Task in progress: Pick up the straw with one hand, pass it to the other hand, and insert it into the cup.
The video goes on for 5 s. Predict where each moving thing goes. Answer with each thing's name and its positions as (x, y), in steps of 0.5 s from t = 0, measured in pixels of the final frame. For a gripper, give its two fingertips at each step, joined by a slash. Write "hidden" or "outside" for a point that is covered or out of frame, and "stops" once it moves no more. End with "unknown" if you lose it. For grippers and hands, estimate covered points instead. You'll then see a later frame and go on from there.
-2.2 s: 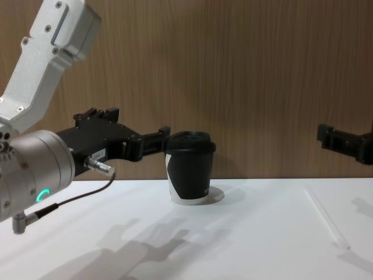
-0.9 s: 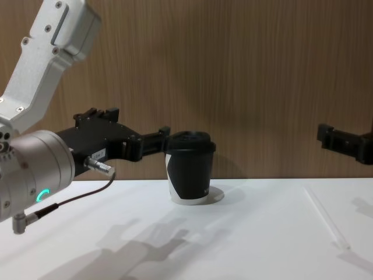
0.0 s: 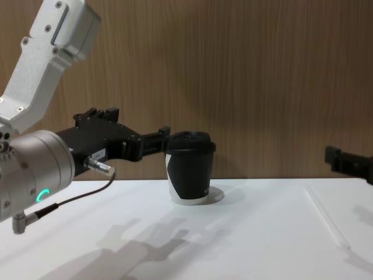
right gripper: (330, 154)/(372, 143) (326, 176)/(372, 164) (320, 196)/(368, 184) (315, 212)/(362, 201) (315, 223)/(362, 215) (312, 226)/(359, 219) (311, 229)/(357, 221) (310, 232)/(356, 223) stops

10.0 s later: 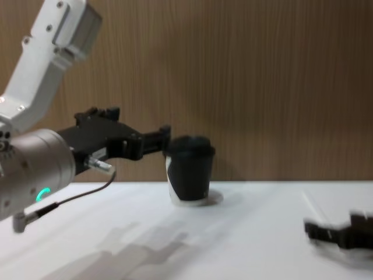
right gripper: (309, 228)/(355, 220) (311, 157)/(358, 150) (313, 86)/(361, 80) (313, 72)/(361, 66) (313, 72)/(361, 66) (313, 72)/(361, 66) (313, 72)/(361, 66) (313, 72)/(361, 66) (313, 72)/(361, 66) (314, 85)/(364, 79) (316, 102)/(367, 95)

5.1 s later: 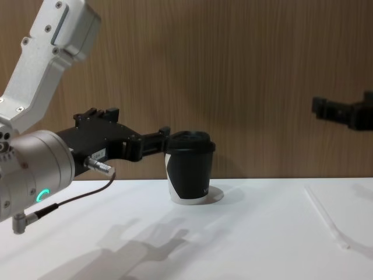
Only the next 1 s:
right gripper: (316, 105)/(368, 98) (322, 131)/(372, 120) (322, 132)/(372, 121)

